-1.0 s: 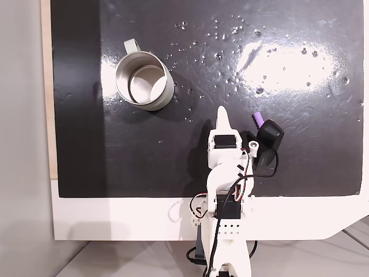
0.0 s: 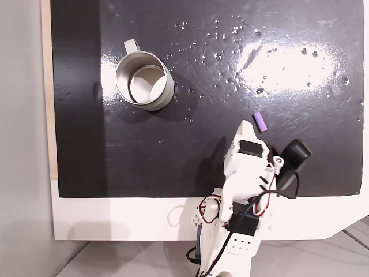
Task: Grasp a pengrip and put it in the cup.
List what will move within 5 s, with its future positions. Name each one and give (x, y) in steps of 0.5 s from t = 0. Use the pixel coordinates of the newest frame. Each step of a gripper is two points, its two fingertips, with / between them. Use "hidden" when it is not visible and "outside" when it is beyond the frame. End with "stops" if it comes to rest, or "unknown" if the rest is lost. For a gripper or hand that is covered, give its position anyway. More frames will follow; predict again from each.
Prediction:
purple pen grip: (260, 122) (260, 122) (260, 122) (260, 122) (260, 122) (260, 122) (260, 123) (255, 114) (249, 97) hidden hidden
gripper: (245, 127)/(245, 127) (273, 137)/(273, 137) (273, 140)/(273, 140) (272, 141)/(278, 126) (263, 135)/(271, 108) (259, 135)/(268, 114) (259, 131)/(265, 122) (258, 127)/(258, 126) (226, 99)/(226, 99) (161, 71)/(161, 70) (136, 83)/(135, 79)

